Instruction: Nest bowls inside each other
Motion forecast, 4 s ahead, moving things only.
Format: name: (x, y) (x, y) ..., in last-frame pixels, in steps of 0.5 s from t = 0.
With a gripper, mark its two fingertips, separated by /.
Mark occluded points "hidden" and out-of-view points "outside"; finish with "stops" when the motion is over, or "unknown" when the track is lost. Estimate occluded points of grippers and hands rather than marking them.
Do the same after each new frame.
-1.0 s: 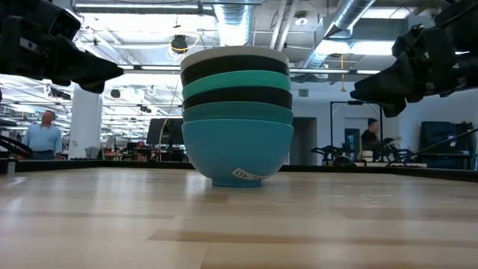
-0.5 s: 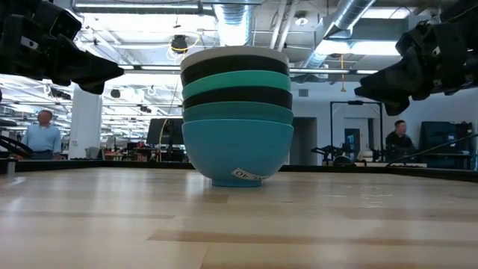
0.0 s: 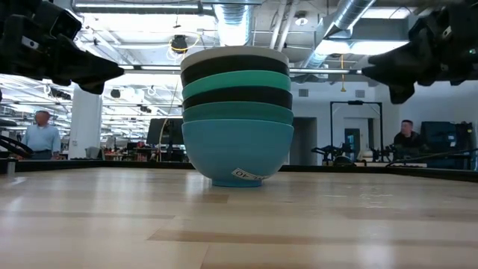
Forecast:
robot's right gripper: (367, 62)/(360, 73) (372, 44)/(365, 56) stops

